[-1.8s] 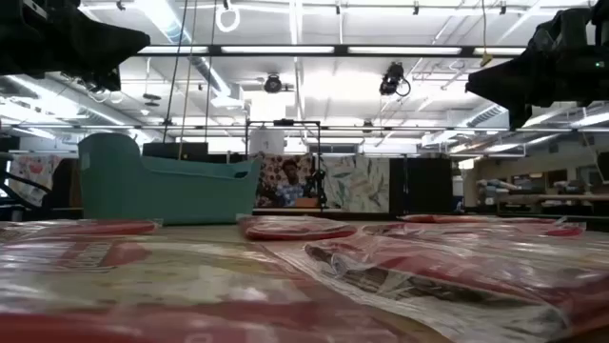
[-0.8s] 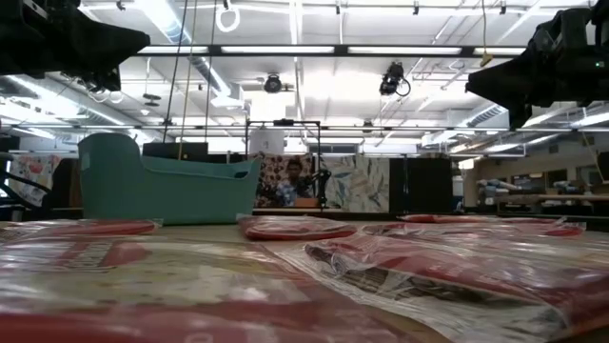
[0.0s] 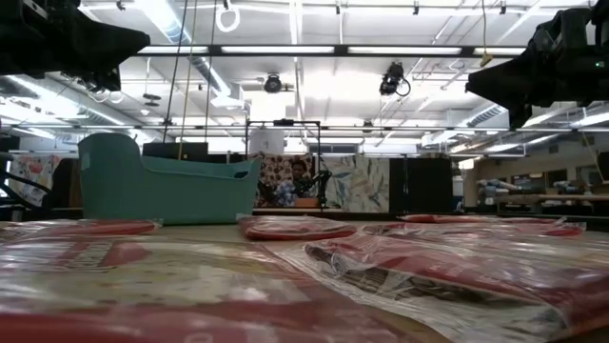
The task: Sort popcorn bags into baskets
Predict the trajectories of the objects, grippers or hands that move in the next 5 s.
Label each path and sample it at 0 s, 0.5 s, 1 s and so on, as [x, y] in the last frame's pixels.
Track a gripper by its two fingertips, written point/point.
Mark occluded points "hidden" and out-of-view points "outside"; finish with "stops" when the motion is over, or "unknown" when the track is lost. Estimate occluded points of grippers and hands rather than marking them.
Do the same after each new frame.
red popcorn bag: [298, 228] [298, 228] [298, 228] [298, 228] [298, 228] [298, 228] [298, 228] [300, 227] [303, 226] [289, 186] [240, 131]
robot's left gripper: [148, 39]/[148, 39] [141, 6]/[140, 5] [152, 18]/[151, 16] [186, 66]/[185, 63] [223, 113]/[217, 109] [260, 159]/[244, 167] [267, 200]/[236, 219] [273, 218]/[244, 236] [262, 227]/[249, 235] [261, 177]/[260, 177] [221, 98]/[221, 98]
robot's right gripper: [466, 81]/[464, 89] [466, 62]/[465, 71] [473, 40]/[472, 50] [466, 44]/[465, 54] [440, 49]/[437, 59] [425, 52]/[421, 62] [429, 26]/[424, 37] [430, 25]/[425, 35] [429, 15]/[424, 25] [426, 17]/[421, 27] [425, 21]/[421, 29]

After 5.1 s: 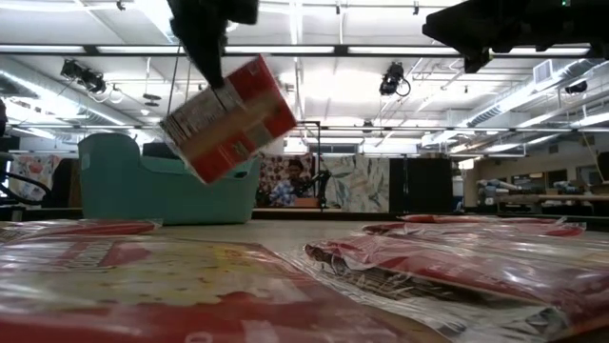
red popcorn bag: [228, 120] [211, 115] [194, 111] [181, 137] [168, 164] hidden hidden hidden hidden hidden hidden
teal plastic basket: [167, 187] [163, 187] [159, 188] [159, 188] [158, 188] [155, 188] [153, 189] [157, 189] [165, 189] [174, 188] [183, 188]
robot's left gripper: [216, 88]/[216, 88] [198, 94]/[198, 94] [193, 80]/[193, 79] [163, 109]/[163, 109] [162, 156]/[162, 156] [167, 170]/[167, 171] [177, 170]/[176, 174] [204, 188]/[203, 191] [246, 183]/[245, 187] [256, 167]/[254, 169] [245, 140]/[243, 135]
robot's right gripper: [424, 22]/[420, 31] [423, 23]/[420, 32] [423, 24]/[420, 32] [421, 24]/[419, 33] [421, 24]/[418, 33] [421, 27]/[418, 35] [422, 25]/[418, 33] [422, 26]/[418, 34] [422, 26]/[418, 35] [422, 32]/[419, 40] [419, 42]/[417, 49]

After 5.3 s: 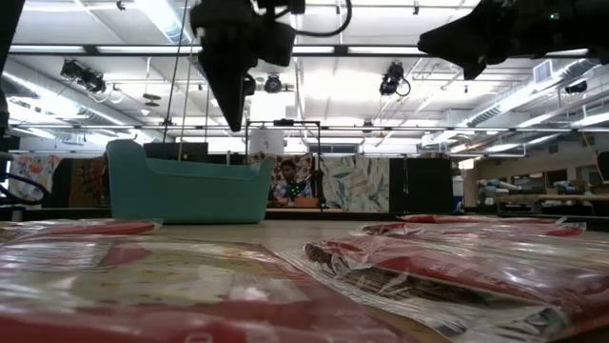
red popcorn bag: [472, 231] [472, 231] [472, 231] [472, 231] [472, 231] [472, 231] [471, 231] [466, 228] [462, 228] [458, 229] [455, 229]
robot's left gripper: [234, 131]/[231, 124] [316, 121]/[313, 121] [347, 174]/[340, 177] [351, 196]/[345, 203] [333, 178]/[328, 184] [309, 148]/[305, 152] [311, 129]/[307, 130] [305, 132]/[300, 133] [301, 131]/[293, 133] [324, 105]/[314, 106] [311, 120]/[301, 123]
robot's right gripper: [417, 42]/[415, 48] [411, 56]/[410, 61] [425, 118]/[424, 122] [496, 160]/[488, 162] [515, 186]/[488, 182] [544, 245]/[490, 224] [547, 250]/[499, 227] [526, 249]/[496, 233] [486, 200]/[485, 200] [418, 124]/[418, 124] [417, 185]/[406, 185]

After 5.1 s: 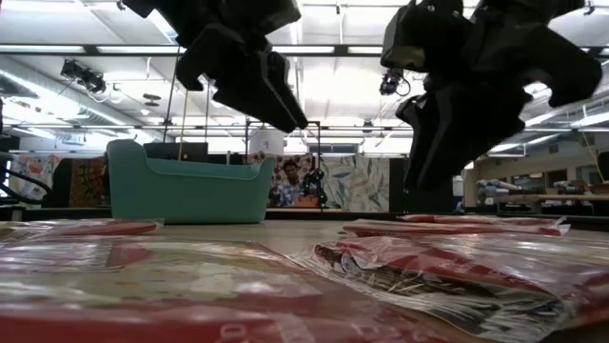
red popcorn bag: [454, 230] [454, 230] [450, 228] [443, 220] [435, 210] [421, 200] [410, 192] [374, 172] [317, 131] [283, 109] [258, 107]
robot's left gripper: [305, 126]/[295, 130] [299, 131]/[288, 136] [296, 133]/[286, 138] [297, 133]/[285, 136] [319, 143]/[304, 150] [339, 173]/[331, 187] [349, 180]/[347, 194] [325, 171]/[325, 173] [276, 115]/[275, 115] [246, 91]/[245, 90] [225, 94]/[225, 94]
robot's right gripper: [421, 195]/[407, 193] [439, 227]/[412, 209] [447, 256]/[423, 235] [445, 247]/[444, 246] [424, 194]/[424, 194] [400, 178]/[400, 178] [382, 154]/[382, 154] [382, 112]/[379, 118] [389, 81]/[389, 85] [397, 85]/[396, 89] [401, 84]/[400, 87]

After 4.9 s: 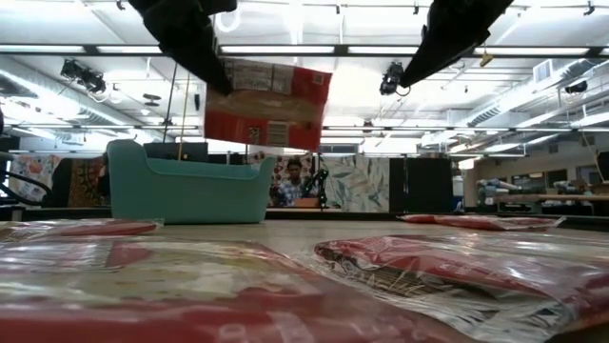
red popcorn bag: [267, 105] [219, 114] [199, 130] [190, 166] hidden hidden hidden hidden hidden hidden hidden
robot's left gripper: [231, 94]/[231, 93] [194, 103]/[195, 103] [179, 120]/[180, 121] [166, 156]/[167, 158] [186, 146]/[192, 147] [225, 120]/[227, 115] [233, 108]/[233, 102] [239, 101]/[240, 95] stops
robot's right gripper: [401, 84]/[400, 87] [400, 85]/[399, 88] [400, 90]/[399, 93] [397, 82]/[396, 87] [405, 106]/[404, 109] [419, 148]/[415, 150] [452, 136]/[437, 140] [471, 191]/[471, 187] [472, 215]/[477, 207] [472, 226]/[479, 217] [474, 230]/[478, 225]

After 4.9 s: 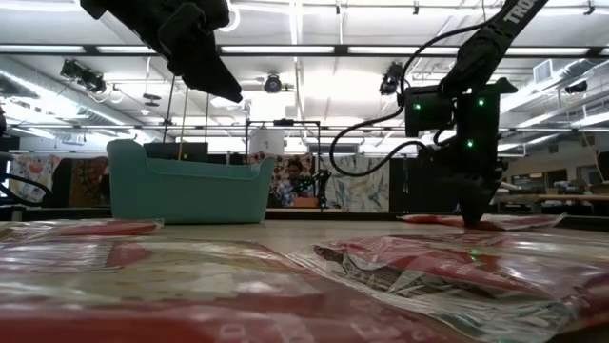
red popcorn bag: [487, 222] [477, 219] [452, 211] [413, 188] [398, 178] [379, 163] [357, 140] [334, 134] [287, 110] [238, 102] [200, 118]
robot's left gripper: [241, 100]/[241, 93] [241, 102]/[241, 96] [255, 107]/[250, 103] [264, 105]/[259, 101] [294, 115]/[289, 109] [316, 136]/[316, 133] [314, 147]/[314, 147] [310, 151]/[309, 151] [259, 116]/[259, 115] [215, 97]/[216, 96] [176, 119]/[177, 120]
robot's right gripper: [473, 230]/[479, 223] [479, 228]/[479, 228] [456, 201]/[455, 201] [414, 154]/[414, 154] [389, 131]/[389, 131] [374, 117]/[374, 117] [350, 91]/[350, 91] [341, 76]/[340, 80] [358, 60]/[358, 67] [360, 73]/[360, 80] [361, 73]/[361, 79]

